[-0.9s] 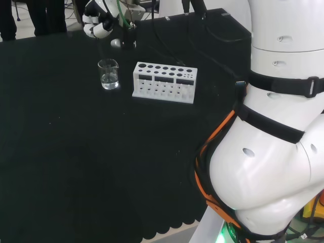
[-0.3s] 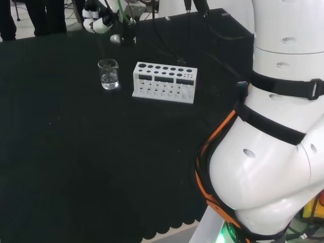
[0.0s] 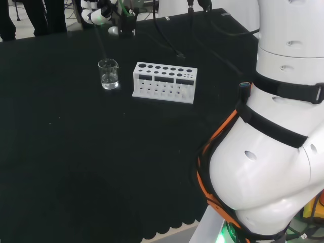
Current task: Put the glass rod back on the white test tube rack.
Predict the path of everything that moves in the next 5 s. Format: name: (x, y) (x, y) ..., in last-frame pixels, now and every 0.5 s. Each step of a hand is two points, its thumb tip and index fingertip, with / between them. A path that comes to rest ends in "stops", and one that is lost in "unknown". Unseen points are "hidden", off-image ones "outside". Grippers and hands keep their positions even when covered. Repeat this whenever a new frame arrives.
glass rod: (99, 35) (105, 25) (114, 21) (129, 18) (147, 18) (161, 17) (171, 17) (188, 18) (198, 21) (196, 25) (193, 28)
five-fingered robot hand: (93, 18)/(88, 17) (99, 8)/(94, 7) (108, 4)/(103, 3) (123, 2)/(118, 1) (141, 2)/(137, 0) (157, 1)/(153, 0) (168, 1)/(164, 0) (185, 2)/(181, 0) (194, 5)/(190, 2) (193, 8)/(189, 6) (189, 12)/(185, 9)

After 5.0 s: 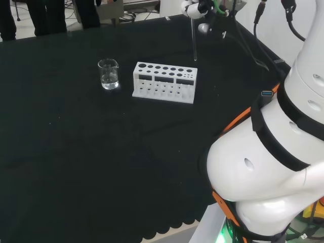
glass rod: (193, 28) (190, 30) (187, 33) (184, 35) (185, 36) (186, 37) (186, 42) (190, 52) (191, 55) (192, 58) (192, 59)
five-fingered robot hand: (189, 12)/(185, 9) (187, 14)/(182, 12) (184, 17)/(180, 15) (181, 20)/(177, 17) (182, 20)/(178, 18) (183, 21)/(178, 19) (183, 26)/(179, 24) (188, 36)/(183, 34) (190, 40)/(185, 38) (191, 43)/(187, 41) (192, 44)/(188, 42)

